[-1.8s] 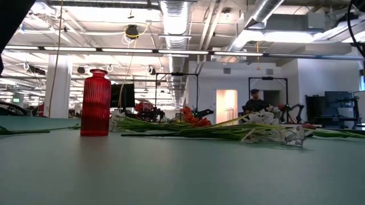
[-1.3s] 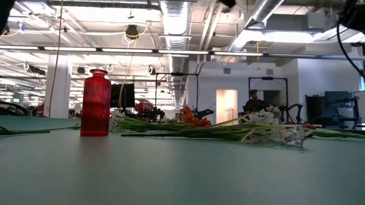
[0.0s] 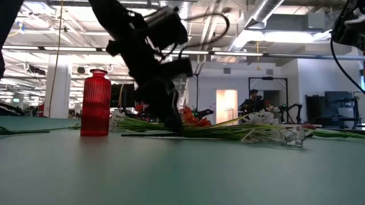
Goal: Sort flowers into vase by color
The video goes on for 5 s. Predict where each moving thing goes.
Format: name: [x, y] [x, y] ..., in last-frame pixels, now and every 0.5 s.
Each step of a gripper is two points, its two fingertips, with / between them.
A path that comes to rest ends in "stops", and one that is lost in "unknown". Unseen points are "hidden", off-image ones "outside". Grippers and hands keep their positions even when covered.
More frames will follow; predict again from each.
white flower bunch with long green leaves: [242, 131] [242, 131] [269, 100] [286, 30] [265, 15] [245, 25] [252, 12] hidden hidden hidden hidden
robot's left gripper: [180, 135]/[177, 139] [175, 140]/[174, 140] [204, 102]/[204, 102] [249, 38]/[249, 38] [263, 13]/[263, 13] outside outside outside outside outside outside

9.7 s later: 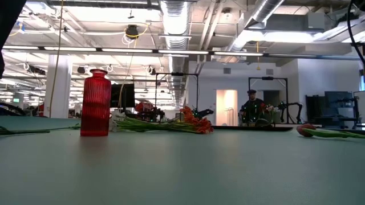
white flower bunch: [138, 123] [138, 123] [138, 123] [138, 123] [138, 123] [138, 123] [138, 123] [137, 122] [145, 94] [168, 65] [189, 50]
robot's left gripper: outside outside outside outside [160, 51]/[167, 45] [163, 101]/[160, 102] [153, 128]/[147, 129] [146, 129]/[146, 129] [163, 93]/[163, 93] [208, 35]/[208, 35] [219, 40]/[219, 40]
robot's right gripper: outside outside outside [328, 34]/[326, 47] [298, 22]/[294, 37] [299, 28]/[295, 41] [301, 32]/[296, 45] [301, 32]/[297, 45] [304, 31]/[299, 45] [291, 31]/[278, 34] [249, 33]/[239, 18]

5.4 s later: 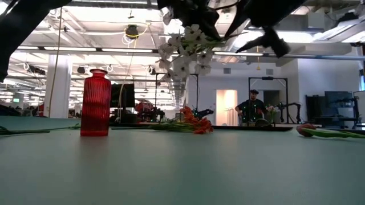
white flower bunch: [189, 51] [171, 54] [170, 63] [170, 81] [177, 85] [184, 88] [215, 31] hidden hidden hidden hidden
robot's left gripper: [218, 42]/[218, 41] [203, 47]/[203, 47] [200, 51]/[200, 51] [201, 64]/[201, 63] [209, 60]/[209, 59] [216, 60]/[215, 57] [222, 31]/[221, 22] [242, 15]/[239, 7] outside outside outside
robot's right gripper: [235, 53]/[225, 38] [230, 54]/[223, 44] [228, 50]/[222, 40] [228, 50]/[222, 39] [226, 52]/[221, 43] [230, 57]/[229, 56] [263, 36]/[262, 36] outside outside outside outside

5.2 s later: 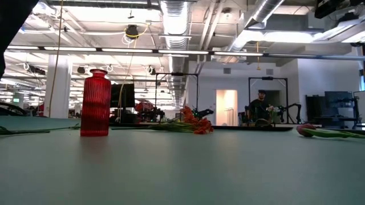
white flower bunch: hidden [332, 30] [324, 33] [316, 37] [311, 39] [329, 31] hidden hidden hidden hidden hidden
small white blossom: hidden hidden hidden hidden hidden [119, 134] [129, 141] [131, 142] stops
robot's right gripper: outside outside outside/[285, 16] outside/[277, 11] [283, 6]/[282, 7] outside outside outside outside outside outside

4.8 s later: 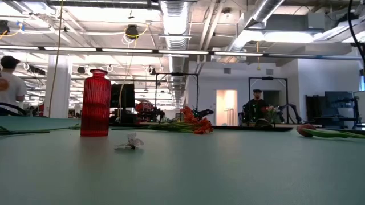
robot's left gripper: outside outside outside outside outside outside outside outside outside [186, 20]/[188, 11] outside
robot's right gripper: outside outside outside outside outside outside outside outside outside outside [342, 31]/[342, 46]

